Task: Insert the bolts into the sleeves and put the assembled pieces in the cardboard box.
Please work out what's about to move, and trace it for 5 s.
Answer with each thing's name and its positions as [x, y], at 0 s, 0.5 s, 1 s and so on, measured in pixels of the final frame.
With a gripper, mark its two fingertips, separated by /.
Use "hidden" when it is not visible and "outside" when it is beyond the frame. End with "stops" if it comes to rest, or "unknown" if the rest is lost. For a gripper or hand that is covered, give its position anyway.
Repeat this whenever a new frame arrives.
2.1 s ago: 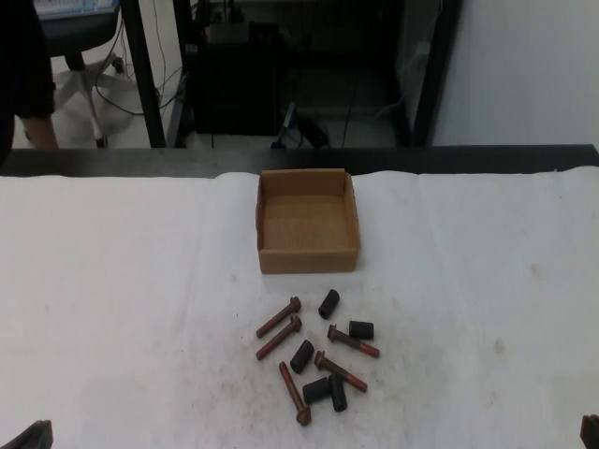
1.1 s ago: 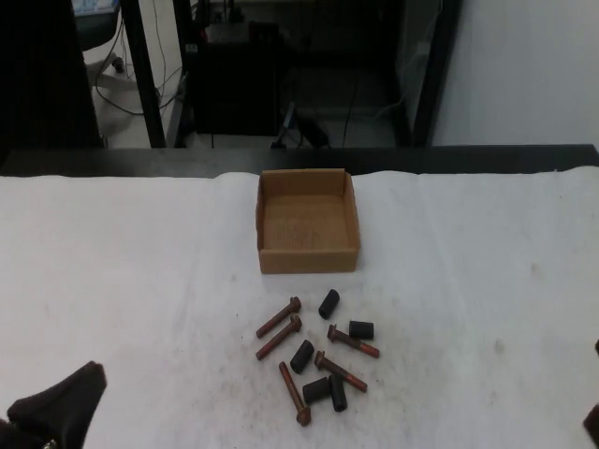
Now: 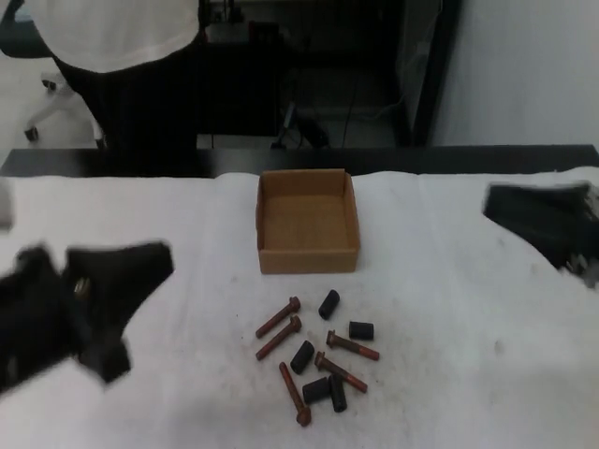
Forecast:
rusty bolt: [279, 317] [279, 317] [279, 317] [279, 317] [279, 317] [279, 317] [280, 316] [279, 299] [277, 272] [253, 169] [209, 195]
left gripper: [171, 262]/[164, 245] [261, 250]/[255, 239] [276, 311]/[264, 295] [280, 322]/[267, 306] [281, 328]/[269, 312] [284, 326]/[273, 311] [285, 320]/[279, 311] [285, 302]/[279, 293] [284, 275]/[278, 266] [265, 162]/[259, 148] [223, 182]/[218, 166]
right gripper: [485, 211]/[490, 189] [437, 238]/[434, 219] [444, 279]/[439, 260] [448, 291]/[443, 272] [452, 303]/[447, 283] [455, 316]/[449, 297] [455, 316]/[449, 297] [453, 310]/[448, 290] [451, 300]/[446, 280] [423, 317]/[417, 300] [373, 306]/[367, 291]

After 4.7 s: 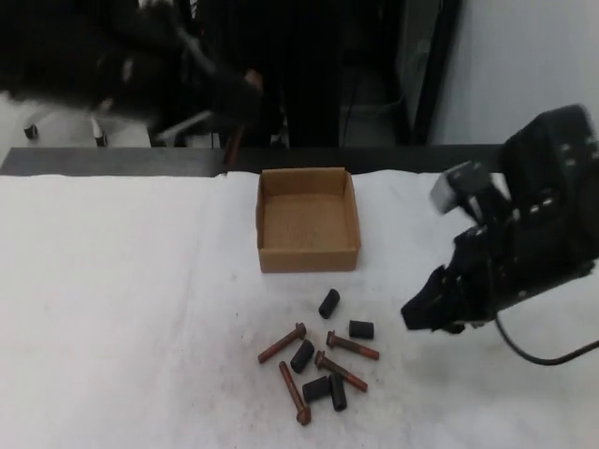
rusty bolt: [241, 121] [188, 244] [186, 237] [177, 232] [174, 231] [174, 231] [174, 233] [181, 185] [194, 103] [220, 85] [255, 142]
black sleeve: [361, 330] [361, 330] [361, 330] [362, 329] [362, 329] [362, 329] [363, 330] [360, 285] [354, 209] [326, 174] [278, 200]
left gripper: [256, 108]/[250, 92] [201, 231]/[197, 216] [199, 223]/[195, 208] [191, 218]/[186, 204] [189, 217]/[184, 203] [189, 217]/[184, 203] [189, 219]/[184, 205] [192, 165]/[186, 151] [198, 75]/[190, 60] [222, 55]/[213, 40] [262, 119]/[254, 107]
right gripper: [409, 327]/[402, 311] [349, 292]/[343, 277] [360, 335]/[358, 313] [364, 339]/[361, 316] [365, 344]/[362, 321] [364, 341]/[362, 321] [364, 341]/[362, 322] [360, 297]/[358, 277] [353, 222]/[351, 200] [323, 187]/[321, 163] [273, 212]/[273, 188]

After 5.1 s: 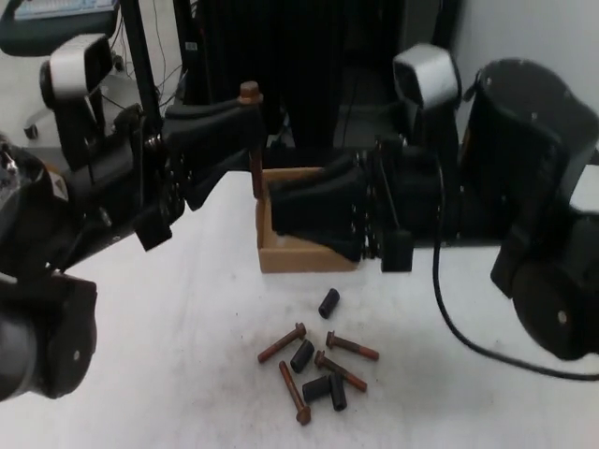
rusty bolt: [254, 139] [252, 88] [255, 68] [263, 77] [271, 85] [276, 95] [271, 98] [266, 97] stops
black sleeve: [279, 203] [274, 206] [272, 201] [271, 188] [271, 175] [269, 171] [270, 174] [282, 166] [279, 176] [275, 170] [271, 175]
left gripper: [262, 117]/[254, 105] [259, 67]/[249, 51] [262, 48]/[251, 31] [269, 56]/[260, 39] [277, 64]/[268, 47] [283, 74]/[273, 57] [278, 78]/[268, 60] [272, 77]/[263, 60] stops
right gripper: [274, 215]/[274, 191] [267, 219]/[274, 198] [263, 214]/[274, 194] [262, 203]/[275, 181] [260, 191]/[275, 168] [258, 187]/[274, 163] [258, 190]/[274, 167] [271, 181]/[286, 158] [269, 191]/[283, 168] [263, 185]/[278, 162] [260, 190]/[275, 167]

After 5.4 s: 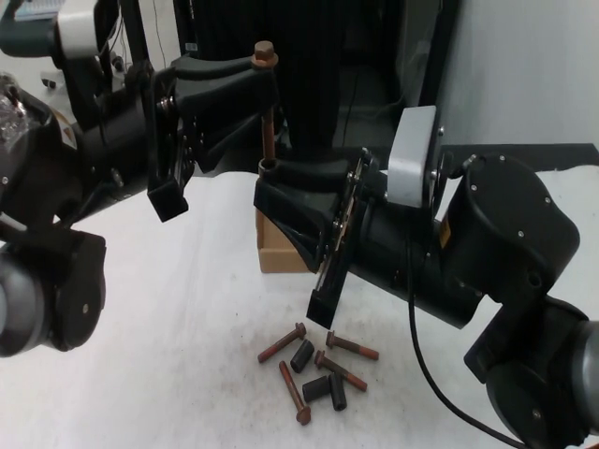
rusty bolt: [267, 102] [268, 104] [267, 108] [266, 105] [266, 104] [267, 105] [266, 104] [267, 105] [269, 109] [267, 108] [274, 130]
black sleeve: [268, 180] [279, 169] [280, 158] [275, 161] [272, 169] [268, 174] [266, 175] [266, 167] [268, 155] [267, 155] [274, 153]
right gripper: [257, 195]/[272, 172] [268, 184]/[283, 162] [269, 173]/[283, 151] [264, 175]/[279, 154] [261, 183]/[275, 162] [258, 188]/[272, 166] [255, 189]/[269, 167] [255, 181]/[270, 159] [257, 168]/[272, 147] [256, 168]/[271, 147] [262, 166]/[277, 145]

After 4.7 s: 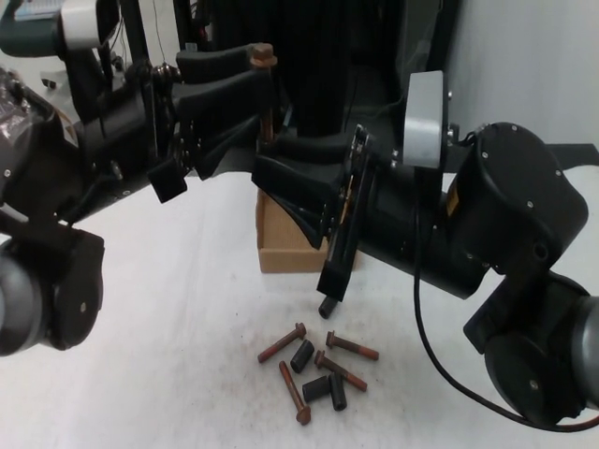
rusty bolt: [266, 106] [279, 146] [290, 173] [299, 193] [342, 113] [322, 180] [319, 194] [314, 224] [314, 230] stops
black sleeve: [267, 156] [279, 151] [289, 160] [298, 180] [342, 106] [319, 174] [317, 190] [313, 222] [313, 229] stops
left gripper: [269, 83]/[260, 53] [269, 84]/[261, 57] [252, 63]/[244, 40] [224, 28]/[214, 9] [201, 197]/[194, 182] [158, 292]/[150, 278] [161, 294]/[153, 280] [163, 295]/[154, 281] [187, 287]/[179, 272] [187, 265]/[179, 248] [250, 302]/[238, 287]
right gripper: [256, 169]/[271, 148] [267, 163]/[281, 142] [277, 171]/[290, 152] [287, 189]/[299, 172] [337, 114]/[343, 99] [313, 179]/[321, 168] [310, 194]/[319, 183] [309, 183]/[321, 167] [343, 194]/[347, 178] [424, 239]/[423, 220] [446, 322]/[443, 301]

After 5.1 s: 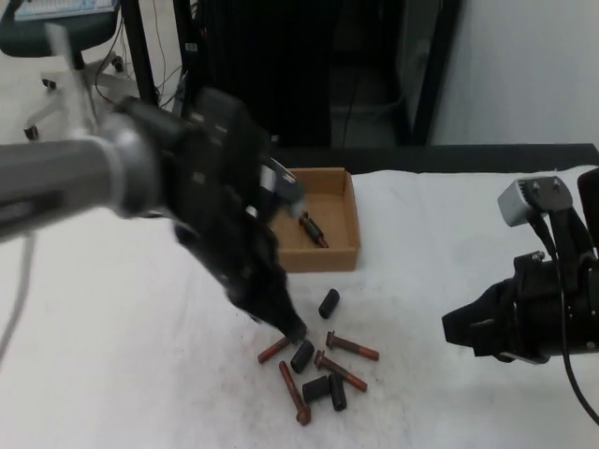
rusty bolt: [283, 342] [283, 342] [283, 342] [283, 342] [283, 342] [279, 337] hidden hidden hidden [72, 208] [98, 302]
left gripper: [266, 312]/[253, 298] [290, 344]/[278, 330] [287, 351]/[275, 335] [288, 352]/[277, 337] [288, 349]/[279, 337] [285, 342]/[280, 332] outside outside outside [88, 197]/[81, 183] [116, 288]/[109, 276]
right gripper: [447, 340]/[444, 319] [446, 337]/[443, 316] [445, 340]/[442, 320] [445, 344]/[441, 323] [445, 347]/[442, 325] [446, 347]/[442, 326] [429, 314]/[427, 292] [409, 272]/[407, 249] [388, 230]/[388, 207] [309, 250]/[304, 231] [339, 259]/[339, 240]

